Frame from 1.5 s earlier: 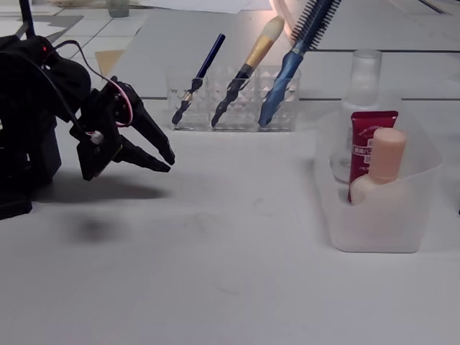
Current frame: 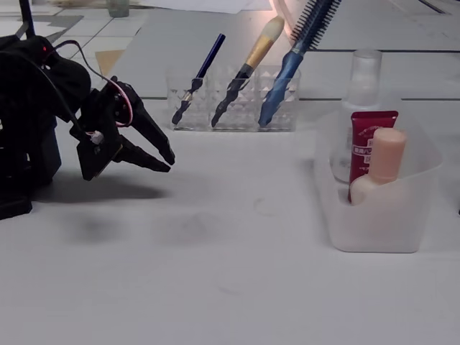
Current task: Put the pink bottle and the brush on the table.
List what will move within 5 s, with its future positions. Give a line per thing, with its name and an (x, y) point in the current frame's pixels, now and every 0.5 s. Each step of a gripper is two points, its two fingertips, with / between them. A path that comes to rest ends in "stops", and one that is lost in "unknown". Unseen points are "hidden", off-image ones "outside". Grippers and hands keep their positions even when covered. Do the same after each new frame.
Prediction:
gripper: (170, 169)/(170, 169) (170, 169)/(170, 169) (170, 169)/(170, 169) (170, 169)/(170, 169) (170, 169)/(170, 169) (170, 169)/(170, 169) (170, 169)/(170, 169) (170, 169)/(170, 169) (170, 169)/(170, 169) (175, 155)/(175, 155) (182, 131)/(182, 131)

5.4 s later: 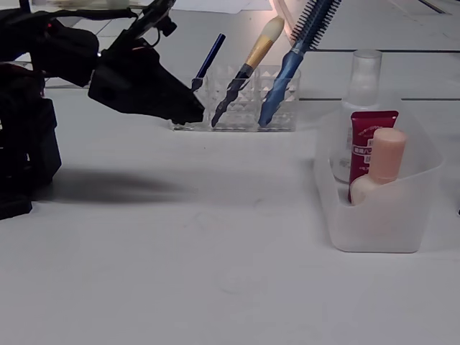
gripper: (202, 120)/(202, 120) (225, 119)/(225, 119) (247, 122)/(247, 122) (278, 131)/(278, 131) (300, 145)/(301, 141) (327, 145)/(330, 129) (358, 146)/(359, 123) (379, 157)/(376, 133) (403, 158)/(397, 135) (413, 165)/(404, 142) (414, 172)/(406, 150)

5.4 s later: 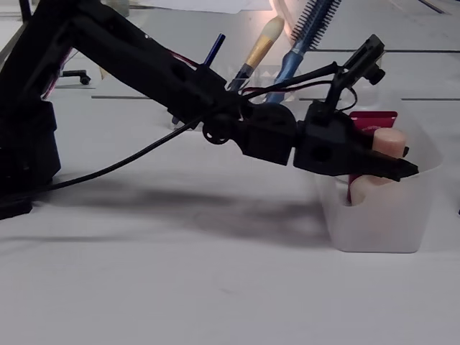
pink bottle: (378, 183) (377, 184) (375, 185) (368, 172) (350, 138) (333, 104) (279, 102) (215, 122) (151, 164) (89, 192) (40, 218)
gripper: (421, 174)/(415, 158) (422, 172)/(417, 162) (421, 168)/(418, 162) (418, 156)/(416, 149) (425, 83)/(422, 78) (385, 58)/(383, 54) (317, 59)/(317, 55) (248, 104)/(254, 100) (178, 148)/(191, 144) (103, 200)/(122, 193) (13, 208)/(41, 203)

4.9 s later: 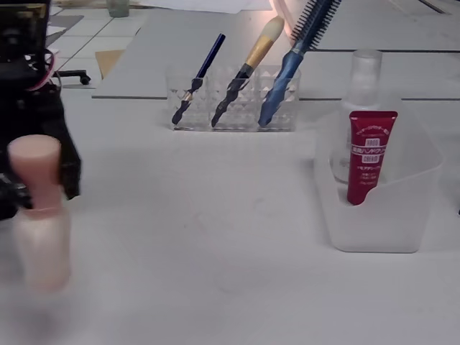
pink bottle: (40, 214) (38, 236) (36, 257) (34, 279) (35, 282) (36, 285) (37, 287) stops
gripper: (30, 202)/(57, 196) outside/(25, 236) (12, 267)/(38, 259) (6, 280)/(33, 272) (11, 286)/(37, 278) (11, 285)/(37, 278) (12, 288)/(38, 281) (19, 288)/(45, 279) (5, 280)/(40, 271) (3, 278)/(76, 259) (4, 278)/(110, 251)

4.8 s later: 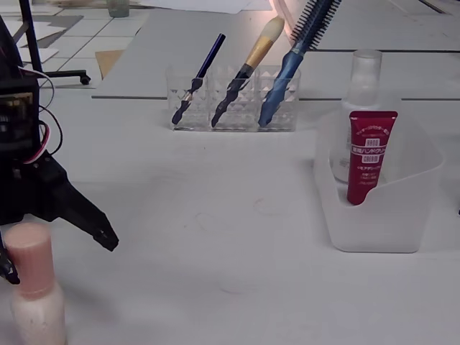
gripper: (4, 279)/(100, 254) (6, 282)/(120, 254) outside/(121, 238) (0, 204)/(126, 183) (128, 143)/(199, 124) (223, 81)/(238, 69) (251, 48)/(241, 40) (264, 52)/(244, 47) (270, 47)/(247, 43) (272, 53)/(248, 49) (279, 60)/(257, 56)

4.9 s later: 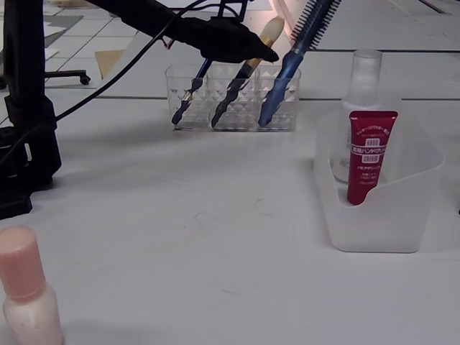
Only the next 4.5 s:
makeup brush with black and gold handle: (247, 71) (248, 71) (248, 71) (248, 68) (248, 64) (252, 53) (245, 24) (236, 5) (221, 27) (172, 72)
gripper: (279, 57)/(255, 53) (274, 59)/(258, 57) (277, 59)/(266, 58) (277, 55)/(270, 54) (276, 53)/(273, 53) (275, 37)/(273, 37) outside outside (268, 7)/(268, 7) (215, 80)/(215, 79)

